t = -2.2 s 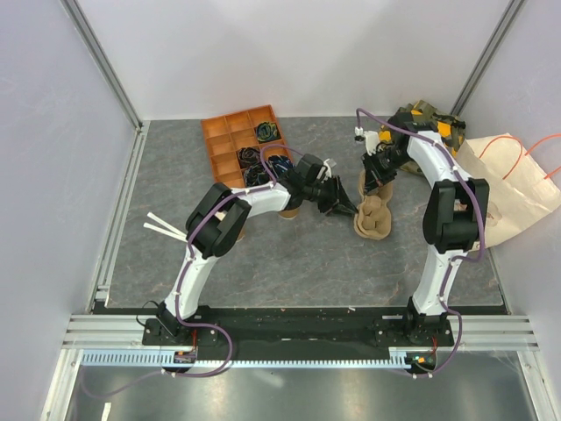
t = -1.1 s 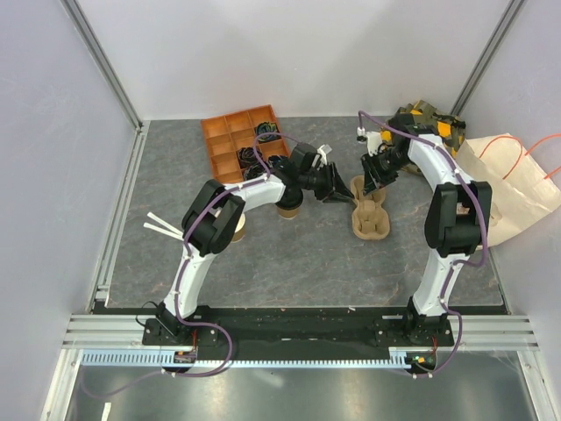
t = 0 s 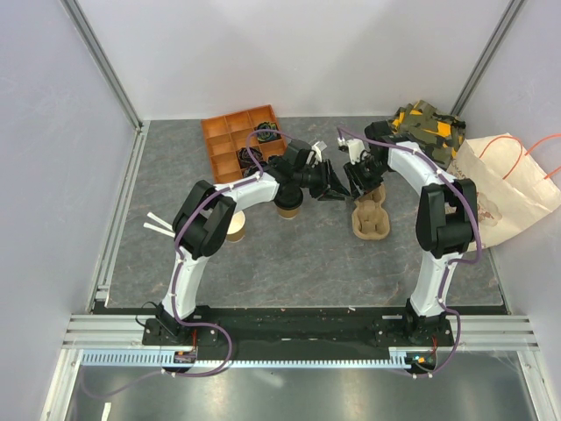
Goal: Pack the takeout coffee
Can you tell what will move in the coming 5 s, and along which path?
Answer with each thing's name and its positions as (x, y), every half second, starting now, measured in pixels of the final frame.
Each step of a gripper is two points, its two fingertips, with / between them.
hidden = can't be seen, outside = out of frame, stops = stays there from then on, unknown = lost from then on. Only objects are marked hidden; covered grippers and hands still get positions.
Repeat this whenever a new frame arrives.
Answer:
robot's left gripper: (345, 198)/(349, 195) (344, 198)/(349, 195) (344, 199)/(348, 196) (345, 204)/(350, 201) (353, 215)/(358, 212) (350, 216)/(356, 212) (352, 217)/(358, 212) (357, 217)/(362, 213) (358, 216)/(364, 212) stops
robot's right gripper: (354, 199)/(360, 196) (355, 201)/(359, 199) (357, 201)/(358, 201) (362, 200)/(363, 200) (363, 198)/(364, 198) (364, 197)/(365, 197) (364, 198)/(365, 198) stops

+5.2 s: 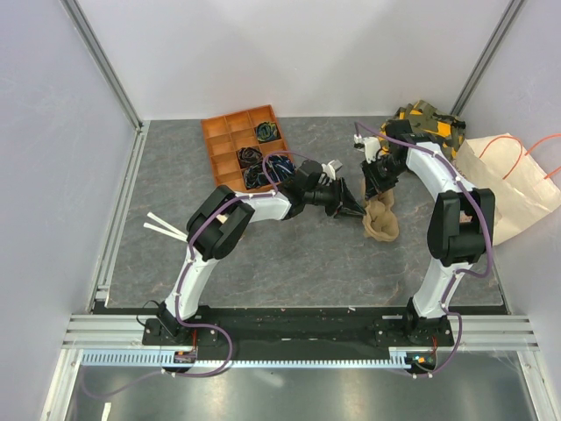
brown pulp cup carrier: (380, 209) (376, 206) (370, 198) (364, 191) (352, 176) (337, 156) (328, 154) stops
brown pulp cup carrier: (380, 210) (381, 207) (383, 201) (386, 194) (387, 189) (387, 185) (392, 194) (379, 199) (362, 196) (360, 199) (362, 203)
robot's left gripper: (362, 216)/(365, 213) (362, 216)/(365, 214) (364, 214)/(365, 214) (356, 201)/(356, 201) (340, 169)/(340, 169) (323, 157)/(329, 154) (303, 124)/(318, 120) (264, 154)/(281, 160) (252, 172)/(270, 181) (301, 185)/(313, 198) (318, 181)/(329, 193)
robot's right gripper: (368, 198)/(368, 198) (368, 194)/(368, 194) (369, 195)/(369, 195) (373, 185)/(373, 185) (376, 178)/(377, 178) (377, 174)/(377, 174) (382, 174)/(382, 174) (369, 209)/(369, 208) (341, 208)/(341, 208) (345, 211)/(345, 211) (348, 218)/(348, 218)

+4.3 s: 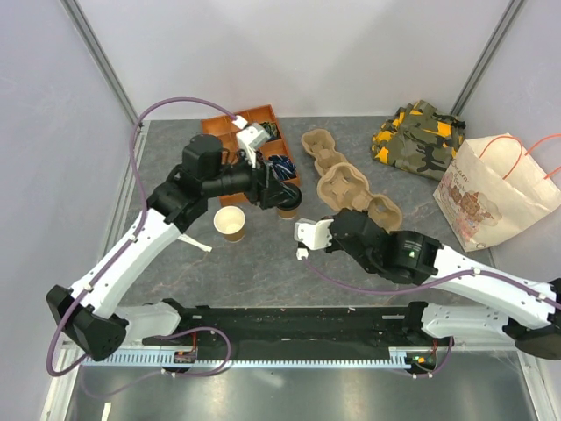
brown pulp cup carrier: (359, 197) (361, 202) (363, 205) (360, 207) (347, 194) (341, 199) (336, 207) (333, 213) (333, 216) stops
robot's left gripper: (283, 182)/(296, 194) (311, 178)/(323, 190) (324, 189)/(334, 197) (328, 190)/(331, 193) (316, 183)/(316, 183) (298, 185)/(298, 185) (298, 190)/(298, 190) (297, 196)/(297, 196) (296, 199)/(296, 199) stops
robot's right gripper: (343, 210)/(343, 210) (348, 217)/(348, 217) (348, 219)/(348, 219) (344, 220)/(344, 220) (348, 230)/(348, 202) (410, 186)/(443, 157) (416, 116)/(453, 98) (532, 134)/outside (559, 143)/outside (548, 160)/outside (536, 177)/outside

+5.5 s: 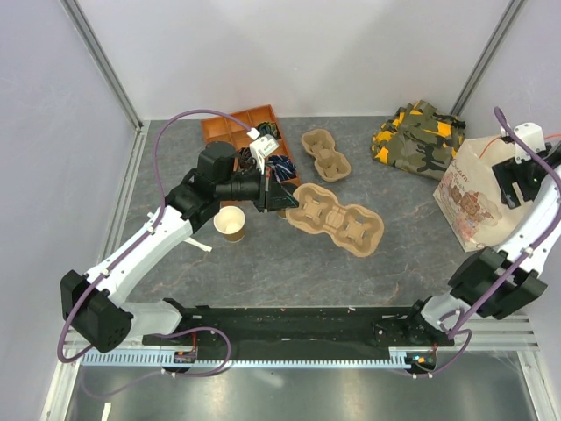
brown pulp cup carrier: (335, 219) (323, 205) (311, 192) (308, 187) (307, 182) (300, 176) (300, 175) (298, 174) (292, 169) stops
paper bag with orange handles: (497, 191) (468, 186) (424, 187) (404, 196) (398, 204) (392, 214) (397, 232) (405, 235) (399, 210) (393, 218) (394, 216)
robot's left gripper: (298, 203)/(298, 203) (281, 190)/(281, 190) (270, 182)/(270, 182) (270, 182)/(270, 182) (270, 179)/(270, 179) (261, 173)/(261, 173) (261, 173)/(261, 173) (261, 173)/(261, 173) (253, 169)/(253, 169) stops
robot's right gripper: (504, 200)/(533, 188) (472, 188)/(472, 188) (424, 199)/(424, 199) (416, 212)/(416, 212) (407, 214)/(407, 214) (403, 219)/(403, 203) (407, 221)/(417, 186) (402, 213)/(402, 213) (392, 188)/(392, 188) (383, 232)/(383, 217) (382, 234)/(384, 212)

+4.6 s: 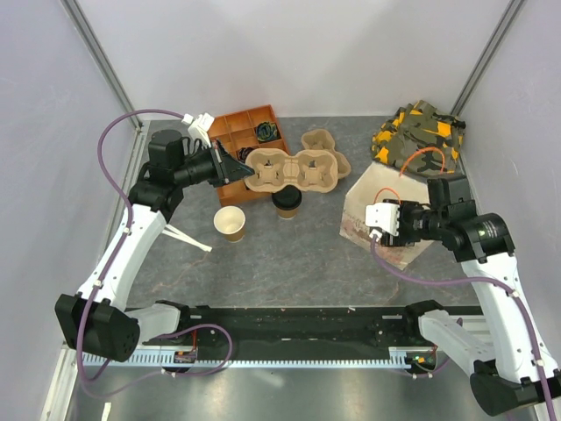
paper bag with orange handles: (394, 215) (394, 216) (394, 222) (395, 228) (396, 227) (397, 226) (398, 224) (399, 223) (400, 221) (398, 215) (395, 210)
robot's right gripper: (383, 232)/(384, 213) (383, 237)/(385, 211) (389, 242)/(391, 208) (393, 247)/(392, 215) (394, 245)/(391, 213) (393, 243)/(387, 214) (395, 240)/(391, 209) (404, 239)/(403, 207) (404, 237)/(405, 206) (404, 231)/(405, 201) (403, 222)/(407, 193)

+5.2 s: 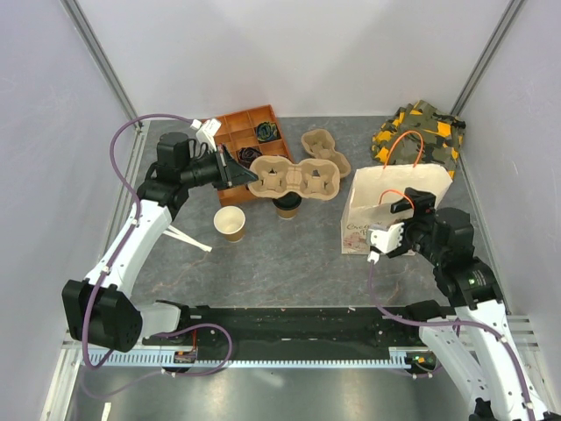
brown pulp cup carrier: (294, 178) (295, 183) (296, 232) (298, 279) stops
paper bag with orange handles: (394, 209) (394, 209) (391, 203) (389, 200) (389, 200) (389, 200) (390, 201) (388, 199) (385, 198) (382, 197) (380, 196)
robot's left gripper: (257, 177)/(257, 177) (257, 181)/(257, 181) (262, 200)/(262, 200) (272, 258)/(272, 258) (265, 244)/(279, 254) (317, 199)/(317, 231) (357, 187)/(351, 213) (364, 204)/(362, 212) (358, 209)/(358, 209) (350, 199)/(350, 199) (342, 196)/(342, 196)
robot's right gripper: (401, 219)/(405, 190) (397, 219)/(401, 189) (399, 216)/(406, 185) (400, 217)/(405, 186) (401, 218)/(404, 187) (403, 219)/(403, 190) (403, 219)/(403, 190) (408, 215)/(408, 186) (416, 210)/(420, 180) (422, 213)/(429, 184) (417, 227)/(436, 201)

